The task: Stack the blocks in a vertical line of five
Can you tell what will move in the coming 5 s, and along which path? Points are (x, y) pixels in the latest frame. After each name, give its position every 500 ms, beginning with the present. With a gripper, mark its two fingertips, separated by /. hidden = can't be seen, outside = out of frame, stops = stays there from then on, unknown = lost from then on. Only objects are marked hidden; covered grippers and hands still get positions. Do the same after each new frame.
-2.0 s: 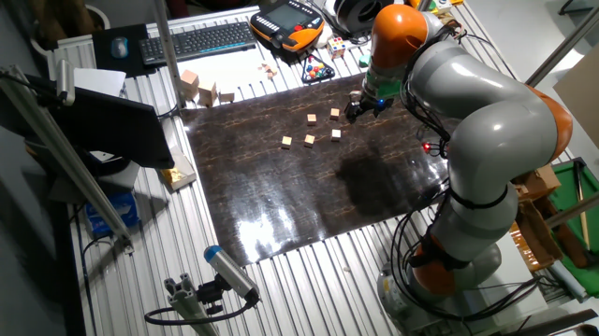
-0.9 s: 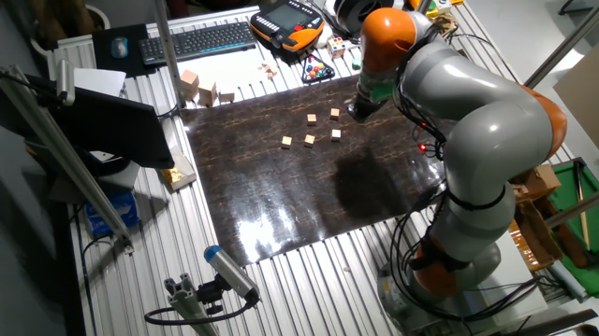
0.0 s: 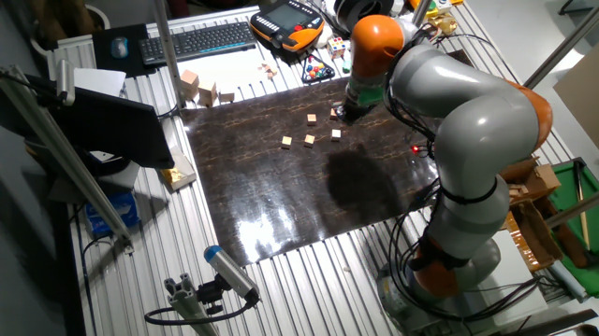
gripper: (349, 122)/(349, 122) (338, 130)/(338, 130) (329, 133)/(329, 133) (323, 135)/(323, 135) (320, 136)/(320, 136) (320, 136)/(320, 136) (318, 137)/(318, 137) (310, 140)/(310, 140) (296, 142)/(306, 141) (288, 140)/(298, 141) (283, 140)/(295, 141)

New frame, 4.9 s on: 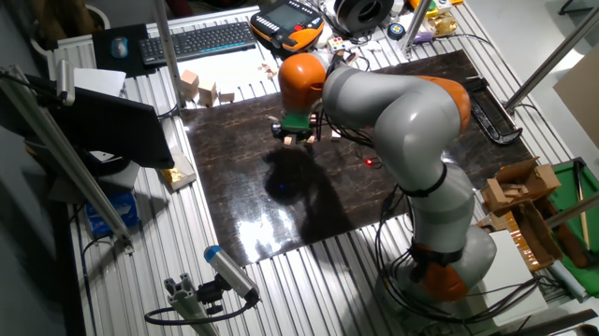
small wooden cube: (286, 143) (286, 143) (286, 143) (286, 143) (287, 142) (288, 139) (298, 134) (306, 131) (309, 133) stops
gripper: (283, 140)/(295, 141) (279, 140)/(292, 142) (278, 140)/(292, 143) (278, 141)/(292, 144) (280, 142)/(290, 144) (284, 140)/(292, 141) (292, 137)/(301, 138) (301, 134)/(309, 135) stops

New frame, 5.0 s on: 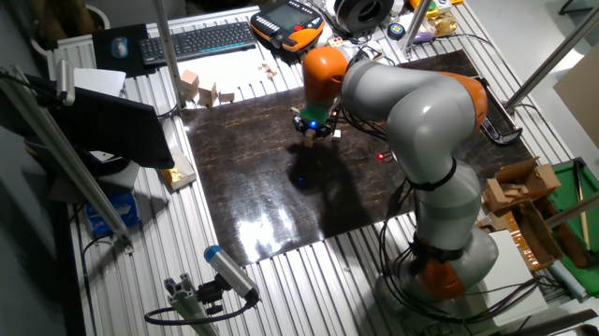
gripper: (305, 135)/(313, 137) (305, 136)/(313, 138) (305, 136)/(313, 138) (305, 136)/(313, 139) (304, 136)/(313, 138) (304, 136)/(314, 138) (301, 133)/(317, 138) (306, 128)/(323, 132) (316, 127)/(332, 131) (321, 128)/(337, 131) (325, 132)/(340, 134)

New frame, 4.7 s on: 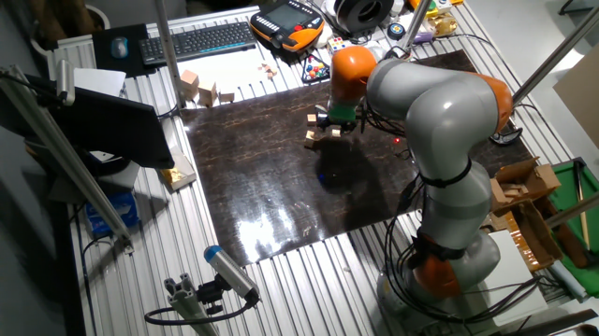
pale wooden cube: (336, 135) (336, 135) (336, 135) (336, 135) (336, 133) (333, 130) (326, 128) (317, 129) (313, 131) stops
gripper: (323, 130)/(339, 132) (325, 133)/(340, 134) (326, 135)/(341, 136) (325, 136)/(340, 137) (328, 136)/(336, 137) (326, 132)/(334, 133) (319, 129)/(327, 130) (311, 130)/(319, 132) (307, 132)/(315, 134) stops

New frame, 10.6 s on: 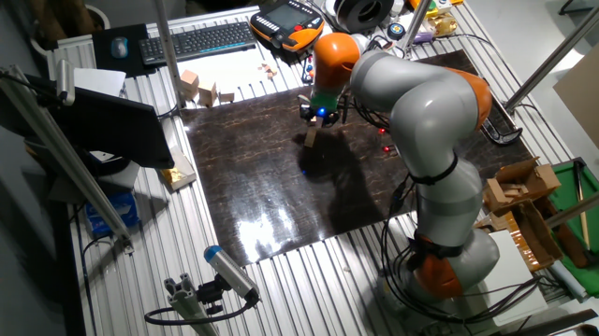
gripper: (308, 122)/(321, 125) (308, 123)/(320, 125) (308, 123)/(320, 124) (305, 120)/(317, 122) (304, 119)/(316, 120) (304, 119)/(316, 121) (304, 120)/(315, 120) (305, 120)/(313, 120) (307, 115)/(315, 115) stops

